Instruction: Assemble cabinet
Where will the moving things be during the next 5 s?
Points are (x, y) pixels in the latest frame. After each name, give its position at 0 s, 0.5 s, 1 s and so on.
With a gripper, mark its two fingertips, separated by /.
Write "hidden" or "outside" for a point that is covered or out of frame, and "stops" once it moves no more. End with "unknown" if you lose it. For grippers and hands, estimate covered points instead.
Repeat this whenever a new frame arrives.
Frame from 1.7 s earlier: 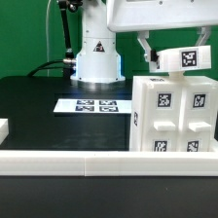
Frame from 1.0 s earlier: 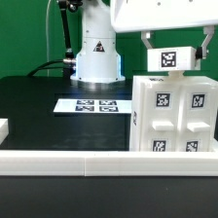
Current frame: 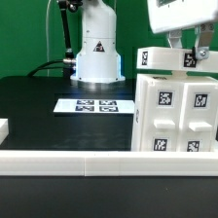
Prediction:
white cabinet top: (180, 60) (178, 62) (178, 62) (178, 62) (178, 62) (178, 62) (178, 62) (178, 62) (178, 62) (178, 62) (176, 62)
gripper: (178, 60)/(199, 59) (186, 59)/(195, 59) (184, 42)/(201, 36) (180, 44)/(213, 38) (172, 45)/outside (168, 44)/outside (172, 43)/outside (178, 42)/(211, 40) (184, 51)/(192, 49) (182, 54)/(182, 53) (181, 54)/(181, 53)

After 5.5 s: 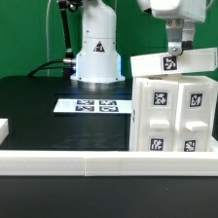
white cabinet top: (175, 62) (177, 62) (176, 63) (176, 64) (175, 64) (177, 64) stops
gripper: (176, 54)/(185, 53) (168, 55)/(193, 54) (163, 55)/(197, 54) (160, 55)/(198, 54) (157, 57)/(194, 55) (159, 58)/(189, 55) (164, 58)/(182, 55) (172, 58)/(172, 56) (176, 57)/(170, 56) (180, 52)/(179, 47) (173, 51)/(195, 45)

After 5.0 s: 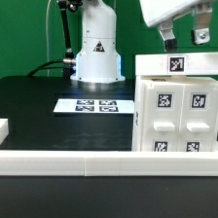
gripper: (173, 51)/(195, 45) (167, 50)/(210, 41) (158, 51)/(212, 40) (157, 49)/(212, 41) (158, 50)/(201, 45) (168, 57)/(191, 54) (168, 66)/(188, 62) (169, 64)/(185, 62) (164, 65)/(190, 62) (158, 66)/(195, 64) (158, 66)/(196, 64)

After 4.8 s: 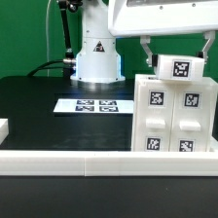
gripper: (158, 66)/(196, 64) (158, 66)/(196, 64) (167, 68)/(193, 61) (171, 68)/(187, 60) (179, 68)/(178, 62) (181, 66)/(177, 59) (183, 60)/(180, 49) (177, 58)/(196, 45) (179, 53)/(200, 38) (183, 48)/(209, 30) (167, 52)/outside

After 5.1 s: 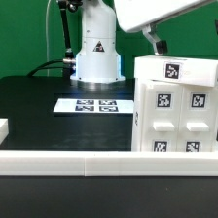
gripper: (165, 52)/(216, 36) (162, 53)/outside (160, 53)/(211, 43) (162, 58)/(197, 52) (163, 68)/(192, 62) (159, 73)/(190, 68) (160, 72)/(184, 68) (156, 71)/(188, 68) (158, 70)/(196, 68) (160, 70)/(197, 68) (161, 69)/(194, 67)

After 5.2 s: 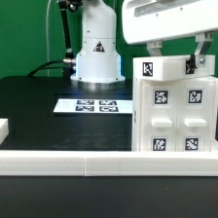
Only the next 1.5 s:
white cabinet top: (174, 67) (179, 67) (179, 66) (173, 67)
white cabinet body with doors: (174, 118) (176, 116) (173, 115) (168, 116)
gripper: (165, 70)/(194, 68) (177, 70)/(191, 68) (182, 69)/(184, 69) (186, 69)/(184, 69)

